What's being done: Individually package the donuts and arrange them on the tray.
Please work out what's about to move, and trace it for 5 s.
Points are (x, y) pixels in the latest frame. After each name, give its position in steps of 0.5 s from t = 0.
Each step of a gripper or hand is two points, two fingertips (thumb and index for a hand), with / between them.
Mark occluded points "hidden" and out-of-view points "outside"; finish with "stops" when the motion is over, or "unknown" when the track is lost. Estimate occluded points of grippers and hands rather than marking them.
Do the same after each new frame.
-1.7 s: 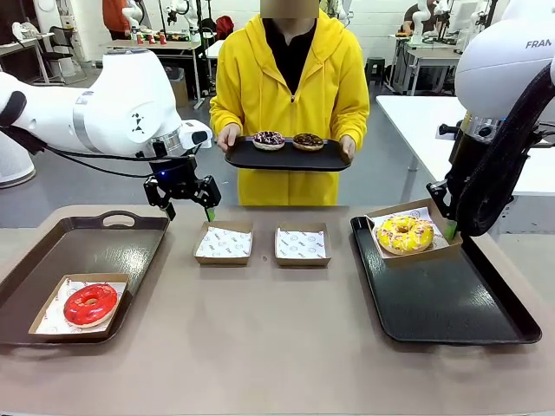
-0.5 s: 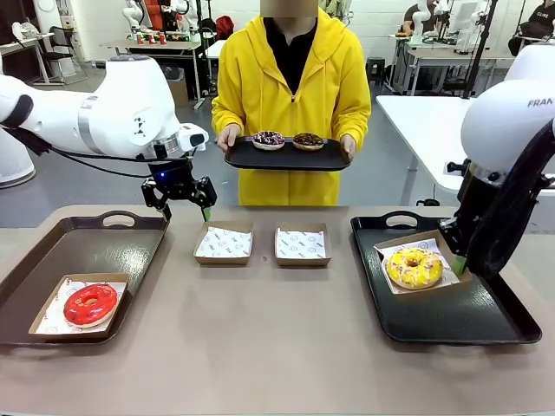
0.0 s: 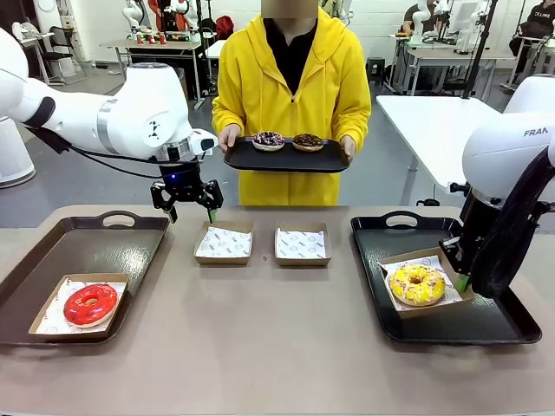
yellow frosted donut: (417, 284) (414, 284) (412, 285) (412, 288) (412, 292) (411, 295) (412, 297) stops
paper-lined cardboard box: (425, 282) (422, 282) (421, 282) (421, 285) (421, 290) (420, 293) (420, 296) stops
robot's left gripper: (212, 222)/(177, 222) (211, 224)/(175, 223) (211, 225)/(175, 225) (212, 233)/(177, 234) (214, 242)/(179, 242) (215, 243)/(181, 244) (218, 243)/(184, 244) (219, 242)/(185, 244) (213, 245)/(194, 246) (212, 247)/(197, 248) (205, 247)/(204, 247)
robot's right gripper: (463, 290)/(462, 290) (458, 290)/(457, 290) (457, 291)/(457, 291) (455, 294)/(455, 294) (455, 299)/(454, 299) (454, 303)/(454, 303) (475, 303)/(434, 297) (471, 304)/(437, 299) (479, 302)/(431, 295) stops

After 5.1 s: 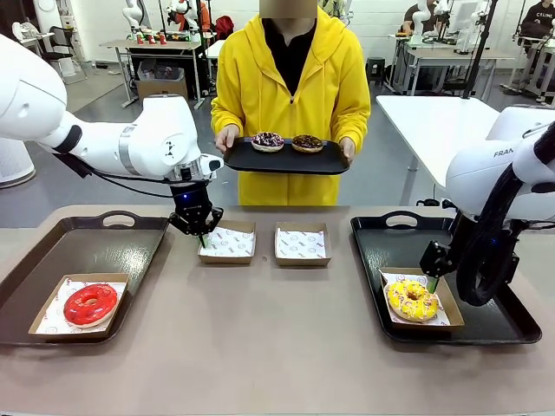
paper-lined cardboard box: (228, 242) (228, 205) (229, 181) (235, 177) (240, 173) (244, 172) (244, 173) (244, 175) (244, 173) (236, 169) (227, 164)
white-drizzled chocolate donut: (267, 142) (267, 141) (267, 140) (266, 139) (266, 138) (262, 144) (254, 161) (248, 174) (247, 173) (240, 169) (232, 165)
hand on the left: (229, 146)/(225, 154) (230, 146)/(226, 154) (234, 145)/(233, 152) (242, 143)/(250, 147) (250, 141)/(267, 142) (252, 144)/(275, 144) (246, 156)/(269, 157) (237, 162)/(258, 165) (224, 151)/(224, 157) (223, 147)/(217, 155) (226, 145)/(217, 154)
robot's left gripper: (205, 246)/(204, 246) (202, 216)/(202, 216) (205, 175)/(204, 175) (217, 171)/(216, 171) (218, 170)/(217, 170) (218, 170)/(218, 170) (218, 170)/(218, 170) (218, 170)/(218, 170) (218, 170)/(218, 170) (218, 170)/(218, 171) (214, 168)/(214, 168)
robot's right gripper: (480, 298)/(432, 291) (510, 280)/(462, 260) outside outside outside outside outside outside outside outside outside

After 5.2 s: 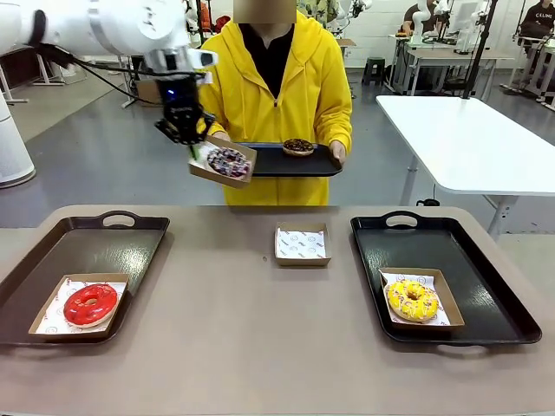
paper-lined cardboard box: (223, 162) (183, 169) (142, 175) (129, 181) (121, 185) (110, 197) (98, 212) (97, 216) (97, 219) (101, 224) (107, 232)
white-drizzled chocolate donut: (228, 163) (188, 171) (148, 179) (135, 184) (128, 188) (117, 200) (105, 215) (104, 218) (104, 221) (108, 225) (115, 234)
chocolate donut with golden sprinkles: (298, 147) (305, 147) (311, 147) (311, 146) stops
small black serving tray: (279, 159) (285, 159) (291, 159) (291, 159) (290, 158) stops
hand on the left: (227, 145)/(217, 153) (234, 148)/(225, 155) stops
hand on the right: (336, 157)/(340, 165) (343, 158)/(346, 166) (349, 158)/(353, 167) (349, 158)/(353, 166) (347, 157)/(351, 165) (345, 156)/(350, 164) (344, 155)/(349, 164) (344, 156)/(349, 164) (344, 156)/(349, 165) (344, 156)/(349, 165) outside
robot's left gripper: (193, 158)/(193, 158) (127, 155)/(127, 155) (107, 173)/(106, 173) (109, 172)/(109, 172) (107, 174)/(106, 174) (79, 194)/(79, 194) (68, 215)/(67, 215) (68, 215)/(68, 215) (68, 215)/(68, 215) (75, 222)/(74, 222) (79, 230)/(78, 230)
robot's right gripper: outside (463, 206)/(438, 176) (430, 221)/(401, 197) (428, 220)/(400, 196) (431, 218)/(399, 196) (406, 187)/(364, 180) (353, 191)/(313, 188) (337, 209)/(298, 209) (336, 210)/(297, 210) (336, 219)/(298, 219) (337, 232)/(301, 231)

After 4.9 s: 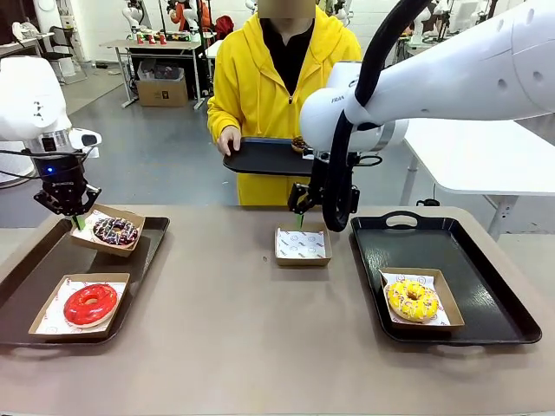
paper-lined cardboard box: (108, 231) (107, 236) (108, 237) (109, 236) (109, 238) stops
paper-lined cardboard box: (303, 244) (303, 244) (303, 244) (303, 244) (303, 244) (303, 244) (303, 244) (303, 244) (302, 245) (297, 242) (293, 202)
robot's left gripper: (80, 229)/(79, 229) (79, 236)/(79, 236) (82, 236)/(82, 236) (83, 235)/(82, 235) (83, 234)/(82, 234) (97, 231)/(66, 232) (98, 231)/(63, 231) (99, 229)/(61, 230) (99, 229)/(61, 230) (91, 225)/(54, 232) (16, 216)/outside
robot's right gripper: (336, 230)/(300, 228) (342, 235)/(307, 233) (342, 243)/(307, 240) (342, 241)/(308, 238) (343, 242)/(309, 239) (343, 243)/(309, 239) (328, 246)/(323, 246) (331, 247)/(321, 246) (326, 246)/(326, 246) (323, 236)/(323, 236) (322, 195)/(321, 195)

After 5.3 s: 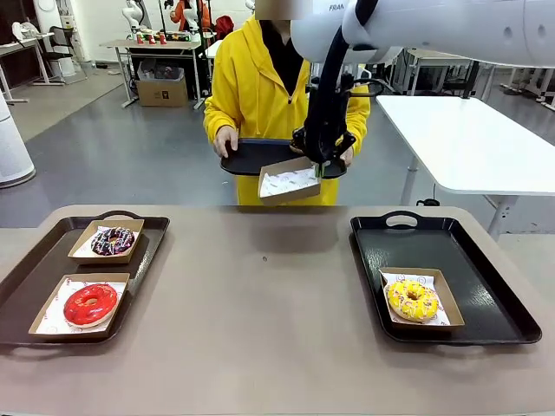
paper-lined cardboard box: (290, 181) (285, 179) (285, 180) (285, 181) (285, 182) (285, 184) (292, 172) (334, 162) (390, 163) (406, 185) (405, 200)
chocolate donut with golden sprinkles: (304, 146) (304, 147) (303, 148) (295, 147) (281, 148) (283, 172) (288, 170) (326, 162) (380, 163) (396, 186) (396, 200)
small black serving tray: (284, 159) (281, 159) (281, 162) (283, 163) (285, 163) (286, 164) (280, 164) (266, 165) (259, 167) (269, 165) (318, 154)
hand on the left: (234, 149)/(226, 158) (253, 146)/(264, 140) (279, 149)/(294, 144) (288, 150)/(306, 146) (274, 152)/(295, 149) (271, 175)/(296, 168) (236, 166)/(239, 177) (208, 157)/(198, 171) (203, 160)/(196, 168) (213, 158)/(206, 168) (273, 152)/(269, 165)
hand on the right: (343, 159)/(347, 166) (341, 159)/(345, 166) (341, 160)/(345, 167) (341, 160)/(346, 168) (343, 160)/(347, 169) (343, 160)/(348, 168) (338, 160)/(342, 169) (325, 161)/(330, 171) (318, 164)/(323, 173) (327, 159)/(331, 168) (353, 140)/(364, 146)
robot's right gripper: (319, 177)/(319, 177) (315, 177)/(314, 176) (314, 180)/(314, 179) (314, 180)/(314, 179) (314, 180)/(314, 179) (314, 180)/(314, 179) (317, 167)/(317, 167) (356, 156)/(356, 156) (421, 156)/(421, 156) (433, 182)/(433, 182) (429, 202)/(428, 202)

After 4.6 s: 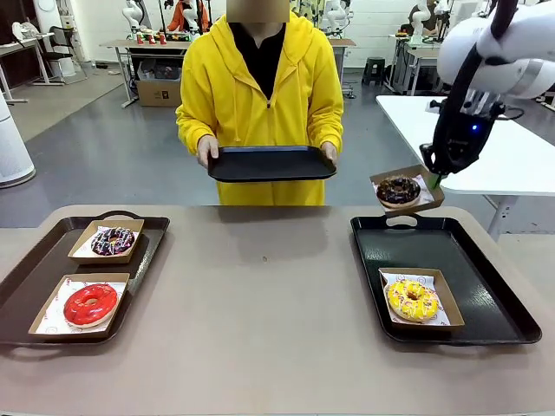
paper-lined cardboard box: (408, 191) (405, 202) (406, 210) (409, 218) (413, 232) (421, 236) (423, 240) stops
chocolate donut with golden sprinkles: (398, 192) (396, 202) (398, 211) (400, 220) (405, 233) (413, 236) stops
small black serving tray: (271, 164) (330, 152) (373, 142) (413, 136) (455, 146) (469, 155) stops
hand on the left: (215, 157)/(209, 168) (288, 151)/(284, 165) (356, 151)/(350, 160) (419, 153)/(410, 159) (461, 162)/(456, 168) (487, 171)/(492, 178) (491, 174)/(496, 181) stops
hand on the right: (329, 158)/(333, 166) (359, 136)/(372, 141) (379, 122)/(393, 124) (398, 116)/(412, 115) (423, 129)/(434, 128) (431, 138)/(445, 135) (432, 139)/(446, 136) (435, 139)/(447, 137) stops
robot's right gripper: (432, 189)/(432, 189) (429, 202)/(428, 202) (431, 202)/(431, 202) (433, 217)/(433, 217) (441, 232)/(440, 232) (455, 236)/(438, 234) (459, 233)/(435, 231) (465, 226)/(430, 220) (504, 207)/(490, 183) (546, 228)/outside (538, 232)/(547, 198)

